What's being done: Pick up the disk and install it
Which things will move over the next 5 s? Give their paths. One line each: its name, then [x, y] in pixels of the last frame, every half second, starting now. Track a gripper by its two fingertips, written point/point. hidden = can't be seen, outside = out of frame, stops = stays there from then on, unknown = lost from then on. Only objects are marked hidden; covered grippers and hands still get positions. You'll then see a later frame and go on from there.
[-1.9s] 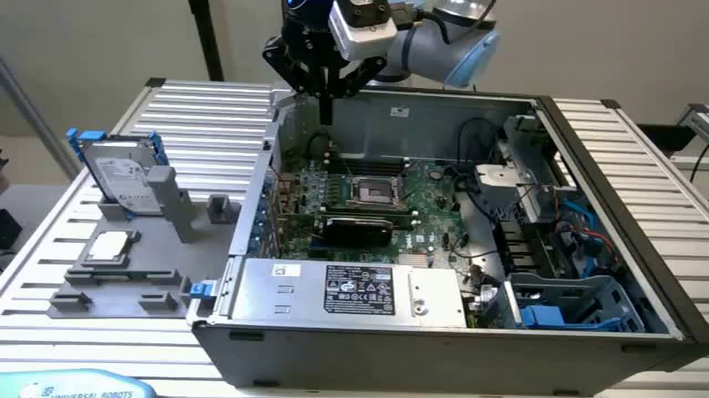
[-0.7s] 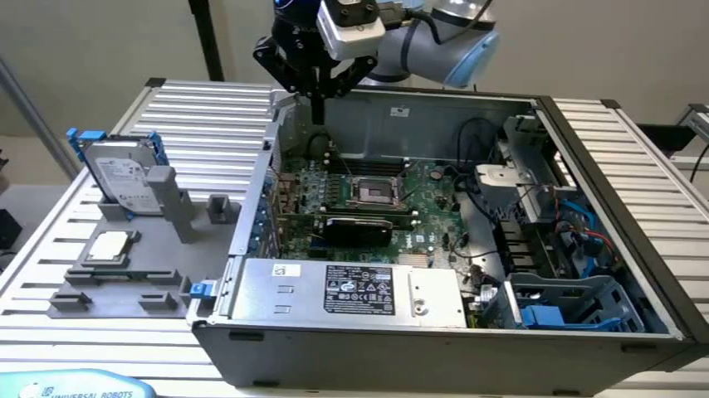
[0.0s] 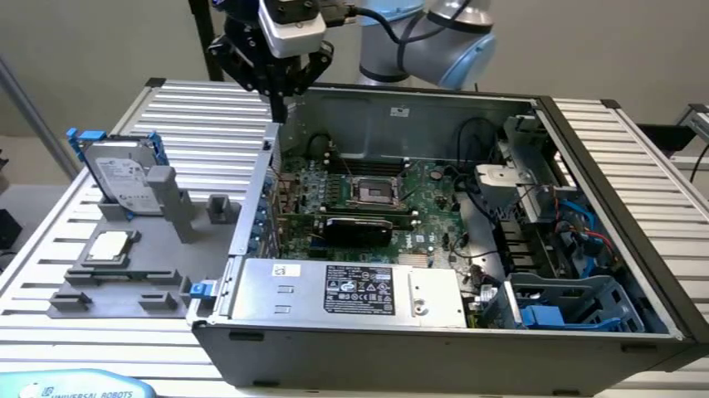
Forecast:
black two-finger gripper: [277, 122]/[282, 122] [258, 121]/[263, 121] [238, 120]/[244, 120] [220, 119]/[225, 119] [202, 117]/[207, 117] [186, 116]/[191, 116] [168, 115]/[174, 115] [149, 114]/[155, 114] [132, 113]/[138, 113] [116, 112]/[122, 112] [100, 110]/[106, 110]

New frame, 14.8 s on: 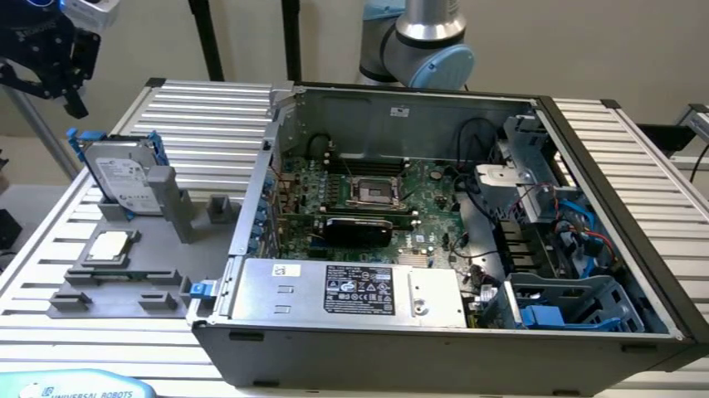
black two-finger gripper: [80, 117]/[84, 115] [80, 118]/[84, 115] [80, 118]/[84, 115] [80, 118]/[84, 116] [83, 120]/[87, 117] [86, 121]/[89, 119] [87, 123]/[89, 120] [87, 127]/[91, 121] [86, 131]/[93, 122] [85, 136]/[96, 123] [84, 141]/[98, 124]

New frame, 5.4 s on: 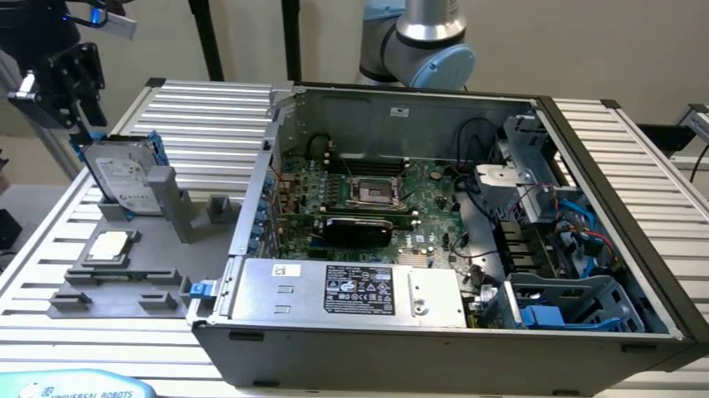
black two-finger gripper: [83, 145]/[100, 125] [87, 150]/[102, 130] [91, 155]/[105, 136] [94, 159]/[107, 140] [95, 162]/[108, 143] [96, 164]/[109, 146] [97, 166]/[111, 149] [98, 166]/[107, 153] [98, 165]/[104, 158] stops

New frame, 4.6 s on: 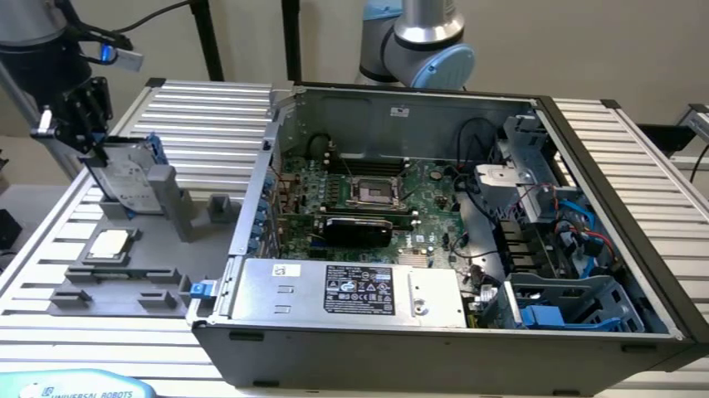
hard disk in blue caddy: [126, 175] [126, 175] [125, 176] [125, 176] [125, 176] [124, 172] [121, 164] [118, 156] [115, 148] [113, 137] [112, 122]
black two-finger gripper: [97, 166]/[102, 160] [97, 167]/[101, 162] [96, 168]/[101, 163] [96, 168]/[101, 163] [96, 168]/[101, 163] [94, 164]/[99, 159] [89, 154]/[93, 149] [83, 145]/[88, 139] [78, 135]/[82, 130] [73, 123]/[78, 117] [72, 107]/[76, 102]

